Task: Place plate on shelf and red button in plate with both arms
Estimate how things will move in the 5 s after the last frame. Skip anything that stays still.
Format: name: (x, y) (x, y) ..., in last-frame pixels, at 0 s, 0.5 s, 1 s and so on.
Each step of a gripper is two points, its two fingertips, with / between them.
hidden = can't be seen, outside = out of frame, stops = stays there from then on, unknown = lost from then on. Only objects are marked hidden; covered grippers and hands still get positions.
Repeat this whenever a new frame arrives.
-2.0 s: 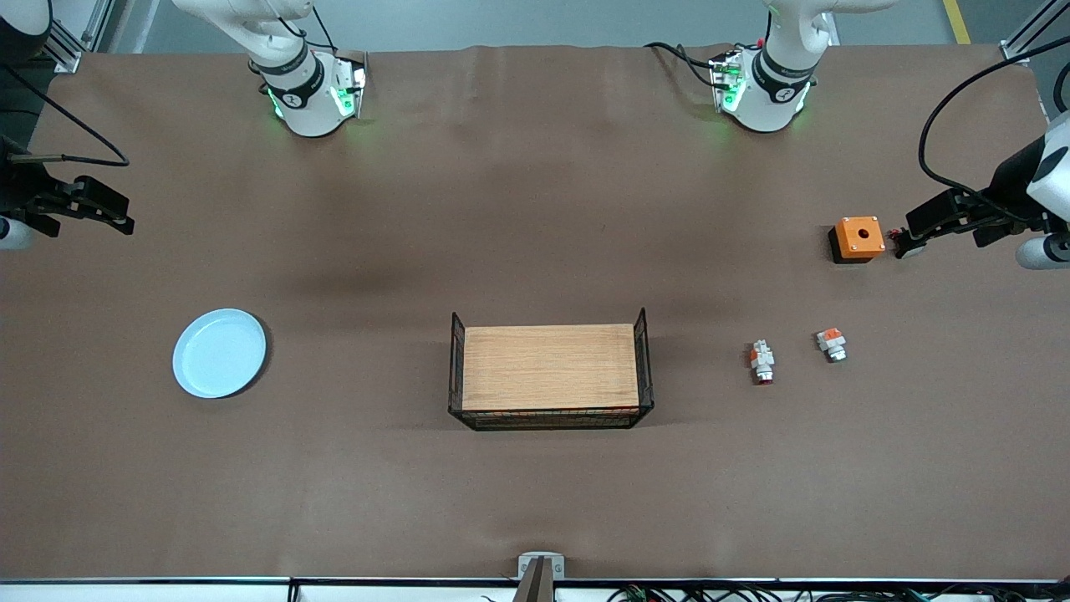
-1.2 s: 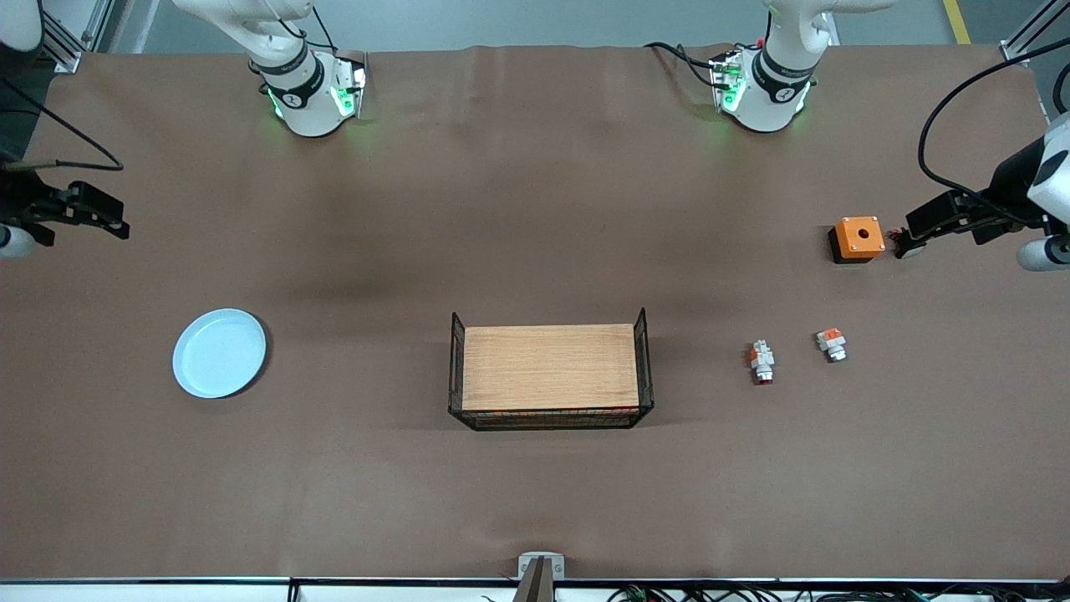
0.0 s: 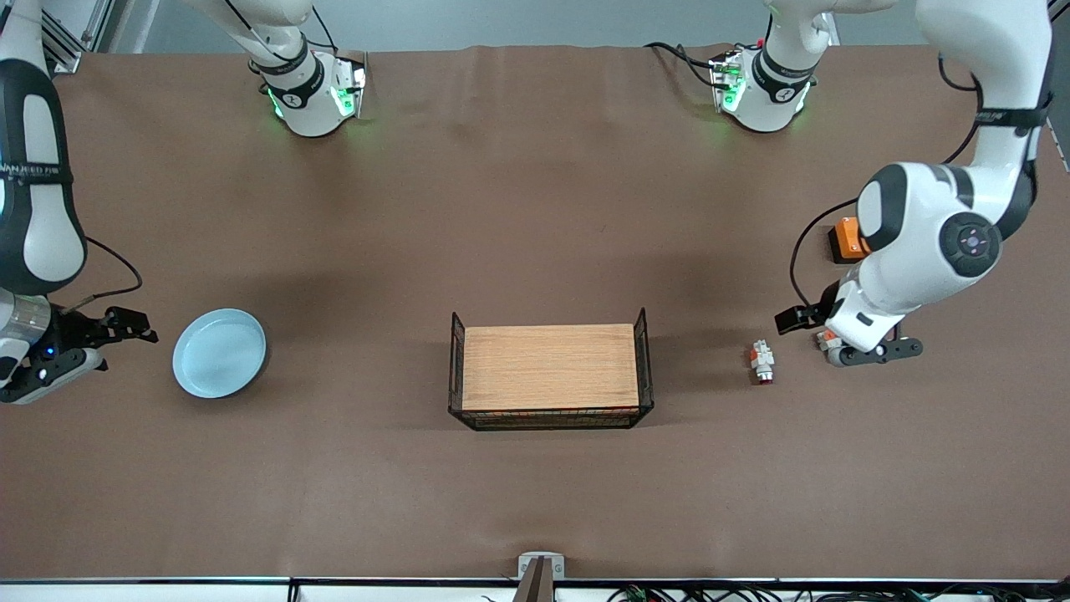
light blue plate: (219, 353) (219, 353) (219, 353) (219, 353) (220, 353) (231, 343) (244, 322) (256, 298) (270, 274) (336, 277) (407, 279)
red button with white body: (762, 361) (762, 361) (762, 361) (762, 361) (762, 361) (765, 366) (781, 363) (806, 355) (829, 347) (821, 333) (814, 321)
robot's left gripper: (781, 330)/(828, 324) (757, 344)/(802, 341) (744, 356)/(787, 353) (740, 361)/(783, 359) (746, 362)/(773, 360) (752, 366)/(768, 365) (763, 374)/(779, 373) (785, 371)/(803, 369) (811, 345)/(830, 343) (822, 336)/(841, 331) (798, 328)/(817, 321)
robot's right gripper: (106, 364)/(153, 338) (147, 393)/(185, 364) (161, 396)/(197, 368) (173, 393)/(201, 371) (185, 386)/(190, 382) (195, 372)/(196, 371) (188, 341)/(189, 340) (194, 311)/(195, 311) (226, 280)/(227, 280) (279, 262)/(280, 262) (359, 262)/(360, 262)

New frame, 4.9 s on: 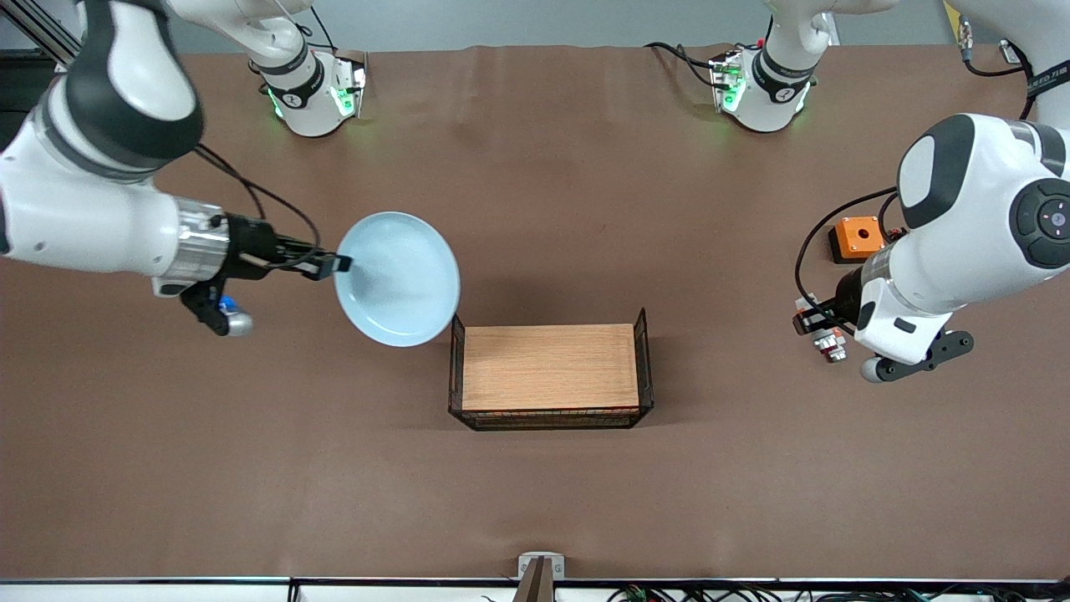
light blue plate: (396, 279) (479, 279) (517, 286) (551, 298) (558, 321) (562, 331) (568, 335) stops
red button with white body: (814, 321) (810, 318) (808, 319) (808, 319) (808, 319) (808, 319) (807, 319) (805, 319) (804, 319) (804, 319) (776, 313)
robot's left gripper: (799, 328)/(818, 321) (796, 328)/(814, 320) (796, 329)/(813, 319) (797, 330)/(811, 317) (797, 330)/(811, 317) (797, 330)/(811, 317) (796, 330)/(810, 316) (795, 330)/(809, 316) (794, 330)/(808, 316) (794, 330)/(808, 316) (769, 323)/(783, 309)
robot's right gripper: (348, 262)/(349, 263) (440, 254)/(442, 255) (472, 263)/(473, 263) (508, 277)/(509, 278) (514, 301)/(515, 301) (515, 314)/(516, 315) (525, 318)/(526, 319) (528, 321)/(529, 321) (525, 321)/(530, 323) (516, 318)/(533, 326) (512, 300)/(538, 322)

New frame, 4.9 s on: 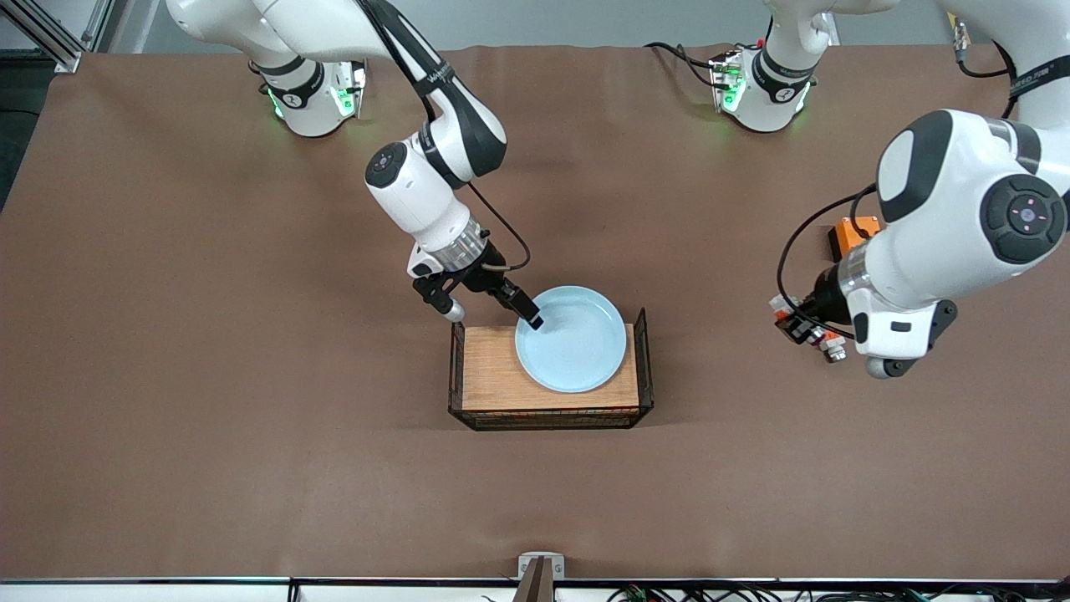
red button with white body: (792, 318) (723, 298) (625, 301) (579, 329) (573, 340) stops
robot's left gripper: (783, 327)/(796, 313) (715, 306)/(724, 288) (620, 312)/(623, 292) (575, 338)/(575, 320) (567, 348)/(567, 330) (570, 354)/(570, 337) (569, 362)/(569, 334) (585, 385)/(582, 334) (656, 359)/(669, 306) (754, 308)/(798, 270) (838, 283)/(894, 262)
robot's right gripper: (510, 307)/(538, 326) (476, 260)/(504, 290) (343, 234)/(389, 259) (176, 259)/(238, 261) (72, 247)/(137, 247) (66, 239)/(132, 238) (65, 240)/(133, 237) (75, 243)/(144, 241) (20, 214)/(90, 218) outside/(62, 231) outside/(63, 244)

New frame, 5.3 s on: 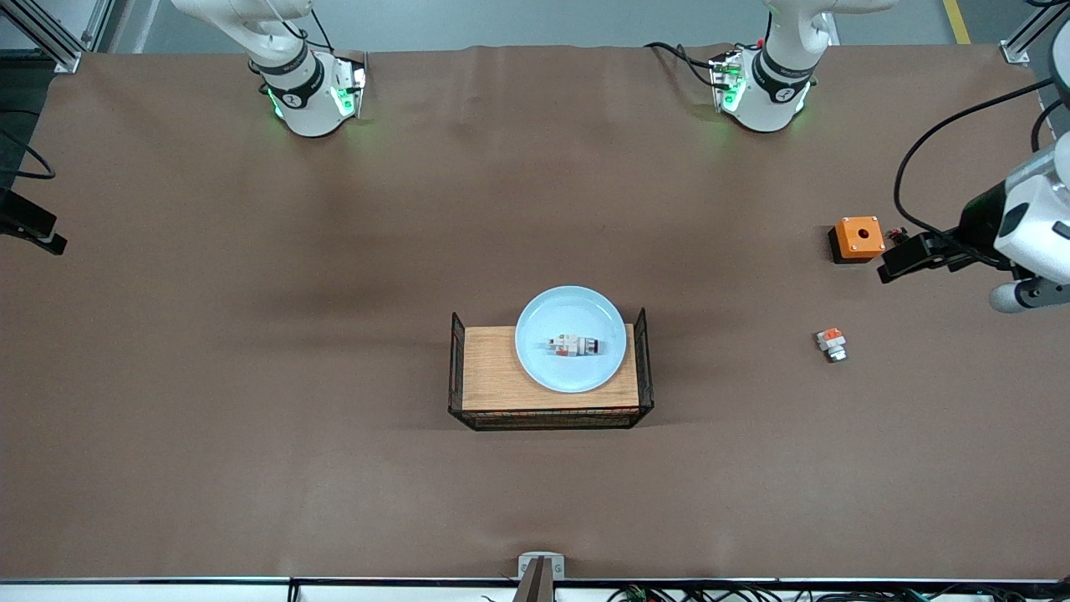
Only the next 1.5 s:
robot's left gripper: (882, 277)/(943, 266) (904, 269)/(967, 262) (913, 260)/(978, 253) (928, 246)/(998, 239)

